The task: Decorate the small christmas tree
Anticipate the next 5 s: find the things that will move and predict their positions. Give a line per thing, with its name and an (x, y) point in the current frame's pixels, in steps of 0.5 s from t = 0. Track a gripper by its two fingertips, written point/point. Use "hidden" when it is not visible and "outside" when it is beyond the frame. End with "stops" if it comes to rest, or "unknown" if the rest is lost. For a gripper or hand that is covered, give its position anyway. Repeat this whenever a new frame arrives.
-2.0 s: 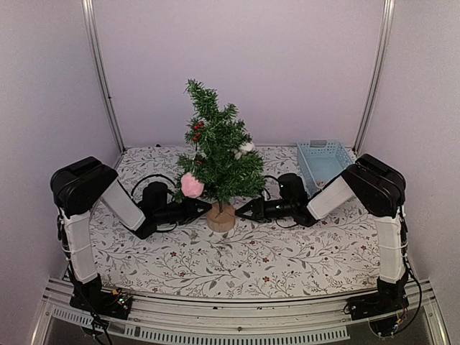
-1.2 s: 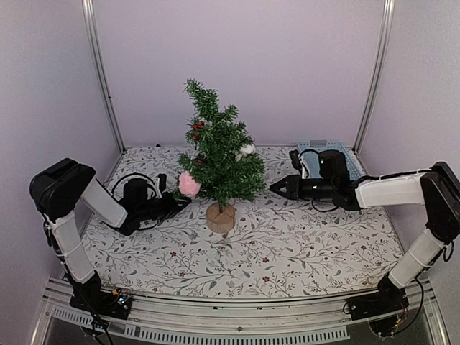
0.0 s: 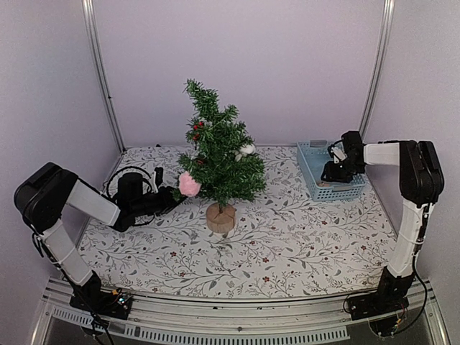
beige fabric bow: (323, 185) (323, 185) (326, 162) (316, 163) (293, 188) (283, 203) (273, 218) (266, 222) (241, 198) (240, 195) (242, 205)
robot's left gripper: (184, 198)/(187, 195) (183, 197)/(187, 194) (173, 182)/(177, 179) (149, 166)/(155, 165) (181, 175)/(191, 188) (257, 221)/(262, 238) (276, 229)/(277, 241) (271, 231)/(271, 231) (237, 196)/(237, 196) (223, 190)/(223, 190) (224, 201)/(224, 201)
robot's right gripper: (322, 178)/(331, 179) (323, 186)/(326, 186) (330, 157)/(330, 157) (325, 147)/(326, 147) (299, 177)/(299, 177) (284, 207)/(284, 207) (275, 213)/(275, 213) (274, 212)/(275, 212) (281, 193)/(287, 191) (268, 207)/(266, 192) (263, 211)/(252, 192)

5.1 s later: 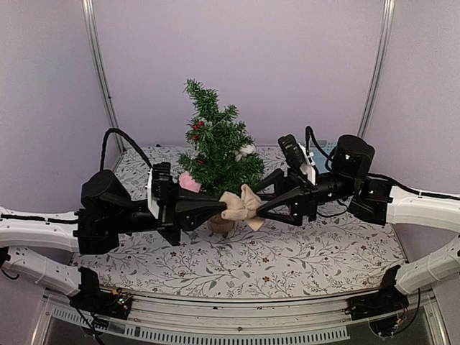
beige fabric bow: (242, 207) (243, 206) (244, 203) (242, 198) (251, 201) (259, 176) (247, 169) (234, 166) (233, 168) (232, 169) (235, 174)
robot's left gripper: (225, 203)/(225, 203) (221, 188)/(223, 202) (223, 186)/(230, 211) (209, 180)/(220, 206) (205, 184)/(215, 211) (184, 173)/(196, 193) stops
robot's right gripper: (258, 213)/(248, 196) (248, 205)/(248, 204) (247, 201)/(247, 201) (249, 196)/(249, 196) (253, 198)/(253, 198) (274, 168)/(274, 168) (246, 171)/(246, 171) (237, 161)/(237, 160) (234, 172)/(234, 171) (236, 167)/(236, 167) (240, 174)/(240, 174)

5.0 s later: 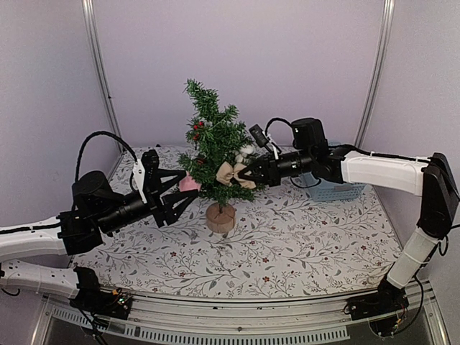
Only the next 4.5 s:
beige fabric bow: (236, 175) (240, 171) (240, 176) (241, 179) (242, 182) (242, 181) stops
robot's left gripper: (185, 173)/(197, 191) (186, 173)/(198, 192) (186, 173)/(198, 191) (181, 171)/(194, 189) (170, 166)/(183, 179) (171, 168)/(184, 182) (172, 168)/(184, 182) (170, 167)/(183, 180) (165, 165)/(179, 176) (142, 145)/(157, 147)
robot's right gripper: (240, 175)/(240, 175) (246, 170)/(246, 169) (245, 176)/(247, 174) (248, 172)/(255, 164) (260, 173)/(265, 164) (256, 182)/(260, 175) (252, 174)/(257, 170) (251, 173)/(257, 169) (259, 164)/(268, 159) (296, 149)/(306, 147)

